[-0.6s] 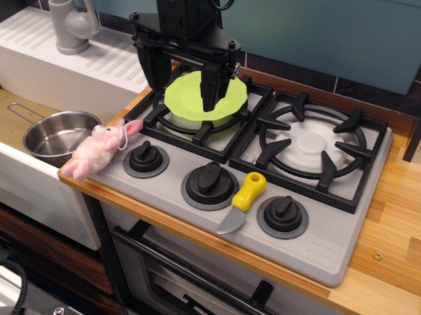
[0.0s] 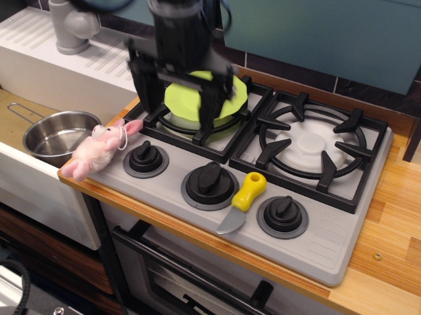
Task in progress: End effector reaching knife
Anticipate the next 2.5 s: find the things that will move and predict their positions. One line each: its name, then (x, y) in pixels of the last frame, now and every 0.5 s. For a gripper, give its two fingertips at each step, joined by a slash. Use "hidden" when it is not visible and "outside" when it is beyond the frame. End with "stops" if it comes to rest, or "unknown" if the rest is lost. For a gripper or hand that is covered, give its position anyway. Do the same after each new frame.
black robot gripper: (151, 113)/(206, 133) (192, 147)/(251, 168) (211, 177)/(268, 199) (216, 186)/(272, 207) (231, 176)/(281, 198) (225, 184)/(278, 205)

